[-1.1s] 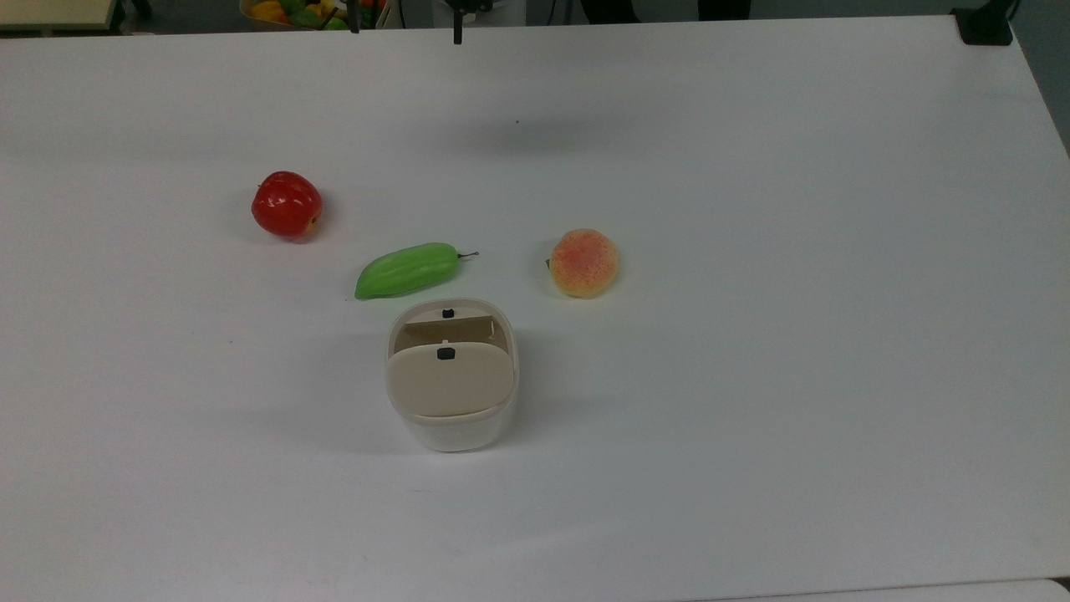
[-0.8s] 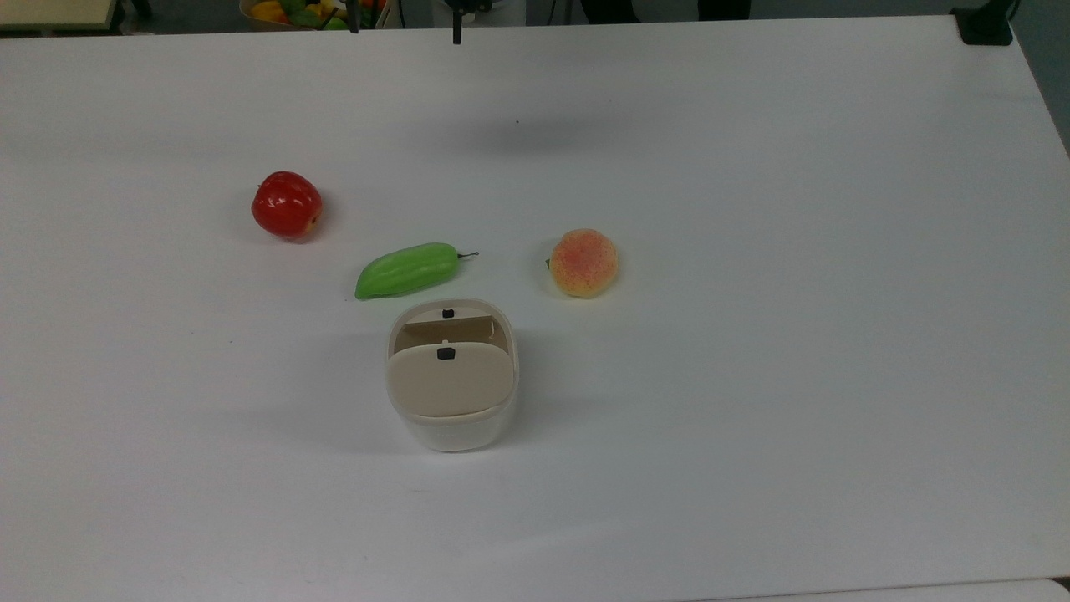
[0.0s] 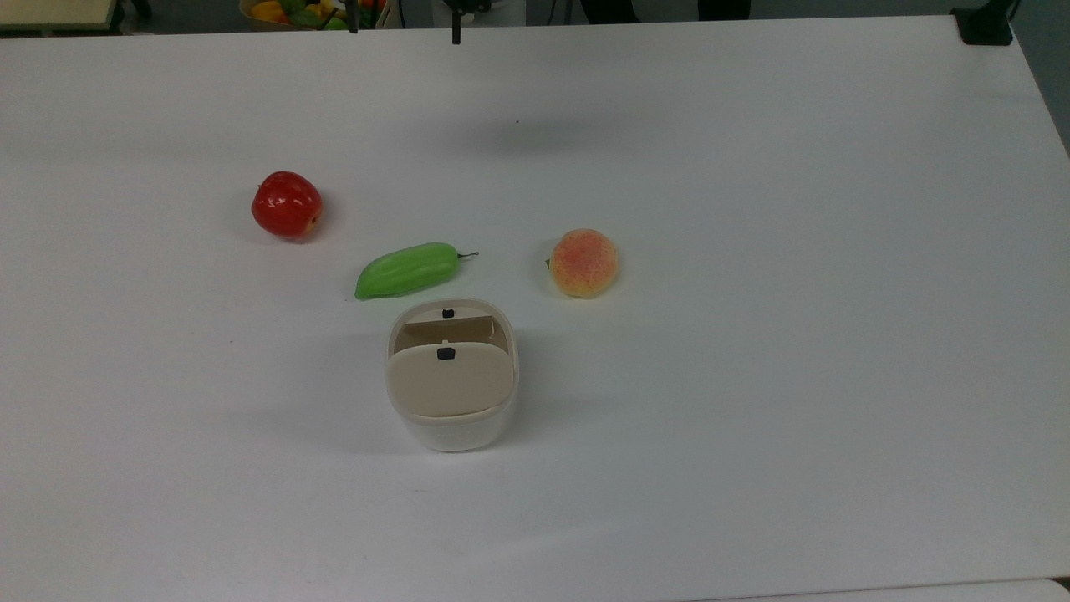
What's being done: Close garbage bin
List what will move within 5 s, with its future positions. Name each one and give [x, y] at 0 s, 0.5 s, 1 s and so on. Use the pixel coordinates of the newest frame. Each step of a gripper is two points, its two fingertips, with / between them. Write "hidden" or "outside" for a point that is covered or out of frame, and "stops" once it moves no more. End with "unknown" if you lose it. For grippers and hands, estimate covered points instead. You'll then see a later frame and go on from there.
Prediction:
beige garbage bin lid: [451, 380] [451, 380] [451, 380] [451, 380] [451, 380] [451, 380] [451, 380] [451, 377] [450, 365] stops
gripper: [361, 33]/[453, 42] [366, 36]/[449, 45] [405, 48]/[412, 49] [412, 63]/[413, 63] [415, 185]/[415, 185] [418, 282]/[419, 283] [425, 337]/[426, 337] [433, 368]/[434, 368] [434, 355]/[434, 355] [437, 324]/[437, 324] [441, 326]/[442, 326]

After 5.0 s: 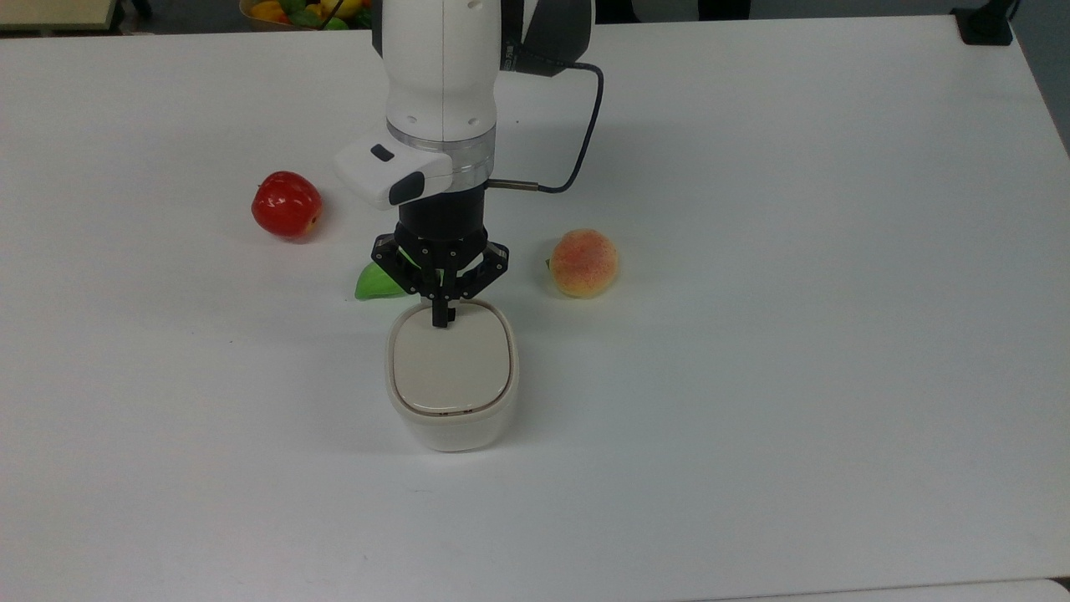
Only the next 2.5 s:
gripper: [441, 326]/[442, 326] [441, 326]/[442, 326] [436, 276]/[437, 277] [425, 132]/[426, 132] [414, 57]/[426, 59] [368, 44]/[450, 55]

